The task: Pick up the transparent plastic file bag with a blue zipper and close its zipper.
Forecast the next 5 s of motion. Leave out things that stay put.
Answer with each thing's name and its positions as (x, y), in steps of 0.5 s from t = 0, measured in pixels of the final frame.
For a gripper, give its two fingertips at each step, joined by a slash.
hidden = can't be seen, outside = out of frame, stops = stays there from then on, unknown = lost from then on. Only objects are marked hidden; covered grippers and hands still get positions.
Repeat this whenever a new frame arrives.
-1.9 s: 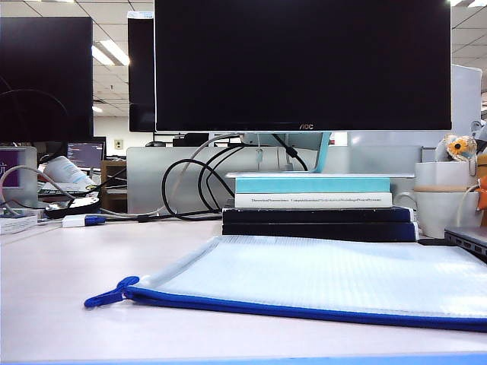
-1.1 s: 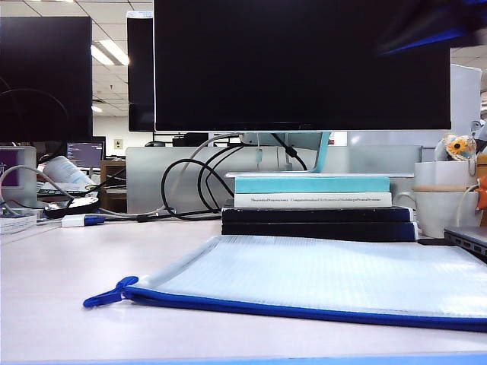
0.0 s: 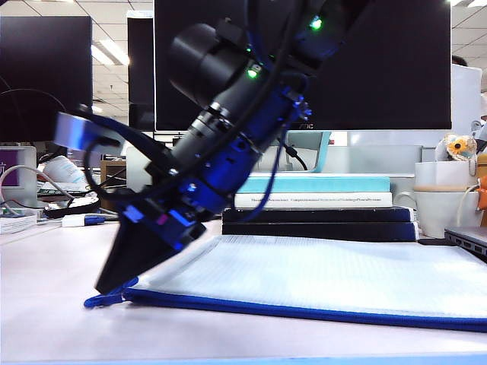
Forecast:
transparent file bag with blue zipper: (333, 274) (335, 272) (326, 245) (314, 163) (250, 133) (222, 112) (256, 117) (255, 172) (262, 161) (248, 144) (248, 144)
robot's left gripper: outside outside outside/(5, 104) (82, 6)/outside outside outside outside outside (151, 3)/outside (155, 7)/(146, 1) (151, 1)/(151, 1)
robot's right gripper: (97, 273)/(110, 267) (111, 287)/(112, 287) (137, 174)/(137, 174) outside outside outside outside outside outside outside outside

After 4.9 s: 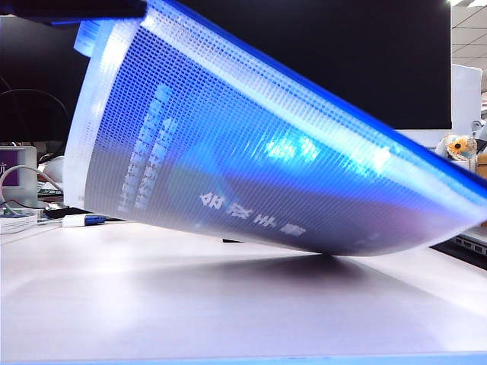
transparent file bag with blue zipper: (247, 143) (248, 148) (244, 150) (236, 148) (233, 152) (232, 158) (231, 164) (216, 206) (190, 278) stops
robot's left gripper: outside (152, 20)/(152, 20) (156, 7)/(156, 7) (154, 25)/(154, 24) (152, 35)/(152, 35) (144, 56)/(144, 56) (141, 61)/(141, 61) (140, 68)/(140, 72) (115, 85)/(126, 92) (52, 57)/(58, 57) (16, 57)/(16, 57)
robot's right gripper: outside outside (236, 30)/(237, 31) (316, 72)/(317, 72) (400, 134)/(401, 134) (445, 159)/(446, 159) (468, 159)/(469, 159) (389, 127)/(416, 146) (410, 138)/(445, 155) outside/(478, 13) (484, 3)/outside

